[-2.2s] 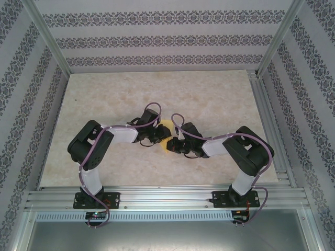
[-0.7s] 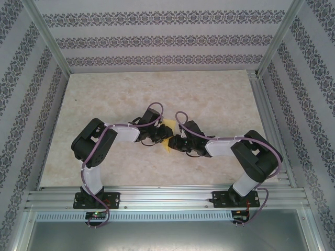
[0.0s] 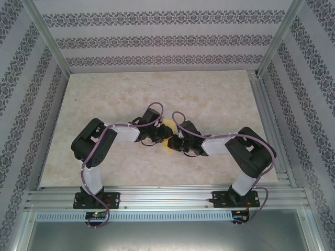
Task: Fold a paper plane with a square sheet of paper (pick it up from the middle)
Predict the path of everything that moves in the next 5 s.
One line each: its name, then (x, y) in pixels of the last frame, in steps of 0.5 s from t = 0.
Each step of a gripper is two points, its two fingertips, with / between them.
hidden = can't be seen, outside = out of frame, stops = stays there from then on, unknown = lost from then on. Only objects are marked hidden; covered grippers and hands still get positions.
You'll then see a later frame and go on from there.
robot's left gripper: (170, 137)/(173, 136) (168, 129)/(172, 126) (166, 135)/(169, 132) (167, 135)/(171, 133) (163, 132)/(168, 129) (162, 133)/(166, 131) (165, 134)/(168, 132) stops

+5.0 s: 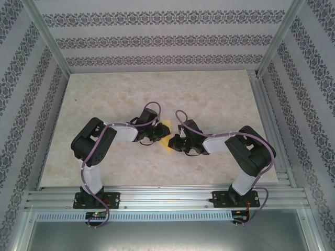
robot's left gripper: (167, 136)/(170, 134) (167, 136)/(170, 134) (167, 136)/(170, 134) (167, 136)/(170, 134) (168, 136)/(170, 134) (168, 136)/(170, 134) (168, 135)/(170, 134) (168, 135)/(170, 133) (165, 129)/(167, 128) (166, 128)/(168, 126) (166, 125)/(169, 123)

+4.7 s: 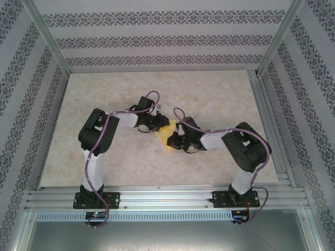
robot's left gripper: (166, 127)/(169, 125) (167, 124)/(170, 121) (167, 120)/(170, 117) (165, 112)/(168, 109) (149, 102)/(154, 98) (138, 128)/(143, 123) (138, 131)/(143, 127) (141, 139)/(147, 134) (157, 149)/(162, 146) (163, 152)/(167, 150) (166, 150)/(169, 149)
robot's right gripper: (167, 145)/(167, 145) (167, 145)/(167, 145) (167, 145)/(167, 145) (167, 145)/(167, 145) (166, 137)/(173, 137) (168, 144)/(174, 143) (167, 144)/(168, 144) (167, 141)/(167, 141) stops

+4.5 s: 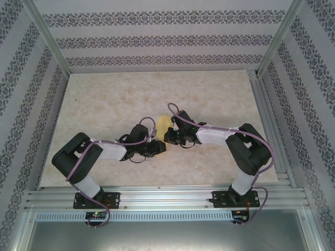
yellow folded paper: (165, 130) (163, 127) (162, 125) (163, 126) (169, 133) (174, 139) (175, 140) (175, 140) (176, 140) stops
robot's left gripper: (163, 152)/(167, 150) (166, 150)/(169, 149) (167, 148)/(167, 148) (157, 137)/(158, 137) (150, 142)/(150, 142) (158, 151)/(158, 152) (164, 155)/(170, 165) (146, 140)/(153, 142) (159, 148)/(162, 148) (165, 148)/(168, 147) (165, 146)/(169, 146)
robot's right gripper: (165, 141)/(165, 141) (164, 140)/(165, 140) (164, 140)/(166, 140) (187, 122)/(191, 124) (210, 131)/(214, 134) (211, 135)/(216, 138) (206, 137)/(211, 140) (187, 141)/(193, 144) (170, 141)/(177, 143) (180, 142)/(184, 144) (177, 143)/(185, 146)

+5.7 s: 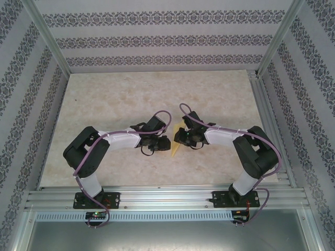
yellow folded paper: (178, 137) (181, 135) (185, 138) (188, 140) (190, 139) (192, 139) (193, 139) (195, 138) (196, 139) (193, 138) (190, 137)
robot's left gripper: (166, 148)/(169, 148) (167, 147)/(170, 146) (173, 146)/(176, 146) (182, 148)/(184, 148) (183, 151)/(184, 151) (183, 150)/(185, 150) (183, 149)/(185, 148) (186, 144)/(188, 144) (196, 142)/(199, 143) (194, 149)/(196, 149) (185, 145)/(188, 144)
robot's right gripper: (176, 140)/(179, 142) (176, 139)/(178, 140) (184, 144)/(187, 145) (185, 144)/(190, 146) (189, 140)/(195, 143) (197, 142)/(202, 145) (197, 143)/(199, 144) (200, 142)/(202, 143) (205, 144)/(207, 145) (207, 145)/(209, 147) (200, 146)/(204, 149)

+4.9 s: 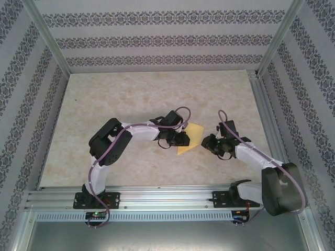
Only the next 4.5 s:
yellow folded paper: (191, 138) (185, 134) (183, 133) (181, 133) (178, 135) stops
robot's left gripper: (186, 145)/(188, 145) (179, 140)/(181, 139) (179, 139)/(181, 138) (178, 136)/(180, 133) (172, 130)/(174, 127) (173, 136)/(175, 134) stops
robot's right gripper: (202, 145)/(206, 147) (194, 143)/(199, 147) (185, 134)/(189, 137) (185, 134)/(185, 134) (182, 135)/(182, 135) (180, 135)/(183, 136) (177, 141)/(182, 143) (175, 136)/(182, 139) (174, 141)/(180, 144) (178, 143)/(179, 143)

